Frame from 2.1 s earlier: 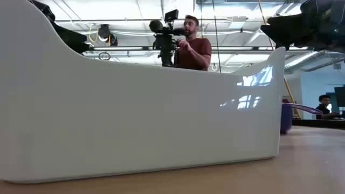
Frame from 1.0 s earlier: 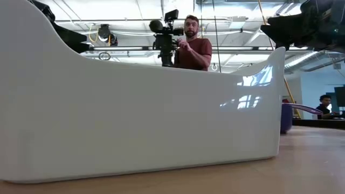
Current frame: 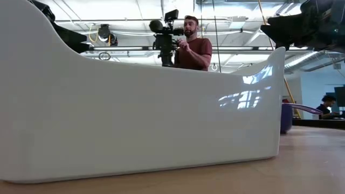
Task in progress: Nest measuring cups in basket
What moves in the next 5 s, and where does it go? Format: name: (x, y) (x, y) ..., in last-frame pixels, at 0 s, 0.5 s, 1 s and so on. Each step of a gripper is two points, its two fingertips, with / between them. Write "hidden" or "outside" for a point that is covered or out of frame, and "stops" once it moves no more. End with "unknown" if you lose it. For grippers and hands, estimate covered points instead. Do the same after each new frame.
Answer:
robot's right gripper: (268, 28)/(262, 34) (268, 28)/(262, 34) (268, 28)/(262, 34) (268, 28)/(262, 34) (268, 28)/(262, 34) (268, 28)/(262, 34) (268, 28)/(262, 34) (268, 28)/(262, 34) (268, 28)/(262, 34) (263, 25)/(260, 31) (264, 17)/(263, 24)

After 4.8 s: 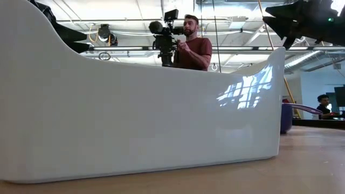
orange measuring cup: hidden hidden hidden hidden hidden hidden hidden hidden hidden (274, 89) (280, 92)
robot's right gripper: (264, 16)/(262, 23) (258, 18)/(257, 25) (225, 28)/(224, 32) (204, 65)/(203, 69) (200, 89)/(197, 95) (191, 113)/(190, 115) (192, 114)/(191, 116) (192, 108)/(191, 109) (236, 68)/(232, 72) (285, 78)/(279, 82) (306, 88)/(299, 92)

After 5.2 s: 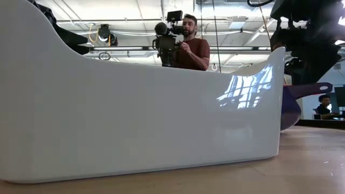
purple measuring cup: (289, 107) (281, 115) stops
orange measuring cup: (285, 94) (286, 89) (282, 112) stops
red measuring cup: hidden hidden hidden hidden hidden hidden (265, 117) (265, 111) (265, 108) hidden hidden
robot's right gripper: (305, 88)/(298, 91) (306, 80)/(299, 86) (289, 77)/(281, 86) (257, 84)/(258, 86) (256, 110)/(255, 108) (255, 112)/(255, 111) (254, 111)/(254, 111) (253, 89)/(253, 89) (253, 94)/(253, 94) (248, 109)/(248, 109) (252, 101)/(251, 99)

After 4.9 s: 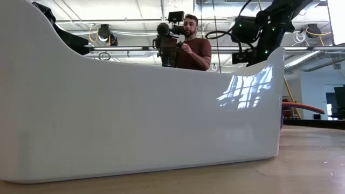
red measuring cup: hidden hidden (265, 116) (273, 85) (282, 87) (287, 88) (285, 96) (281, 106) stops
robot's left gripper: (89, 49)/(86, 42) (89, 49)/(86, 42) (89, 50)/(86, 42) (89, 50)/(86, 42) (90, 50)/(87, 43) (90, 50)/(87, 43) (90, 50)/(87, 43) (90, 50)/(87, 43) (74, 62)/(71, 56) (42, 97)/(34, 97) (45, 111)/(37, 111)
robot's right gripper: (250, 98)/(249, 96) (254, 114)/(254, 112) (257, 116)/(257, 116) (259, 80)/(259, 80) (275, 80)/(275, 80) (271, 88)/(270, 88) (273, 88)/(269, 89) (274, 82)/(267, 84) (244, 64)/(240, 68) (234, 63)/(230, 66) (232, 62)/(229, 65)

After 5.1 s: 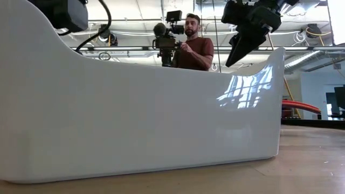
teal measuring cup: hidden hidden hidden (139, 64) (163, 66) (165, 66) (166, 67) (181, 68) (216, 68) (244, 71) (263, 79)
robot's left gripper: (43, 114)/(36, 115) (44, 125)/(43, 125) (96, 75)/(96, 75) (144, 67)/(145, 67) (160, 68)/(160, 68) (162, 67)/(163, 67) (163, 67)/(163, 67) (159, 69)/(162, 67) (152, 43)/(155, 40) (153, 47)/(156, 43) (155, 47)/(157, 43)
robot's right gripper: (232, 62)/(228, 64) (231, 61)/(227, 64) (210, 49)/(209, 52) (193, 43)/(194, 48) (182, 62)/(184, 66) (178, 66)/(180, 69) (179, 66)/(180, 68) (183, 71)/(184, 72) (228, 65)/(228, 67) (272, 71)/(271, 75) (289, 74)/(288, 78)

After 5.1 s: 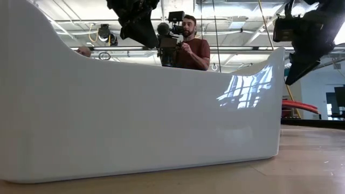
purple measuring cup: (277, 115) (268, 115) (262, 115) stops
orange measuring cup: (278, 112) (269, 112) (263, 112) stops
red measuring cup: (279, 108) (270, 108) (263, 109) stops
robot's left gripper: (155, 47)/(157, 43) (155, 46)/(158, 42) (156, 46)/(158, 42) (160, 71)/(161, 71) (164, 97)/(163, 99) (161, 112)/(159, 116) (165, 115)/(162, 119) (168, 114)/(166, 118) (171, 115)/(170, 117) (167, 119)/(167, 119) (163, 60)/(162, 60)
robot's right gripper: (292, 76)/(291, 80) (279, 98)/(278, 99) (264, 83)/(263, 90) (227, 64)/(229, 70) (224, 61)/(226, 68) (223, 60)/(224, 66) (223, 60)/(225, 66) (223, 60)/(225, 67) (223, 60)/(225, 67) (223, 60)/(225, 67) (223, 58)/(222, 63)

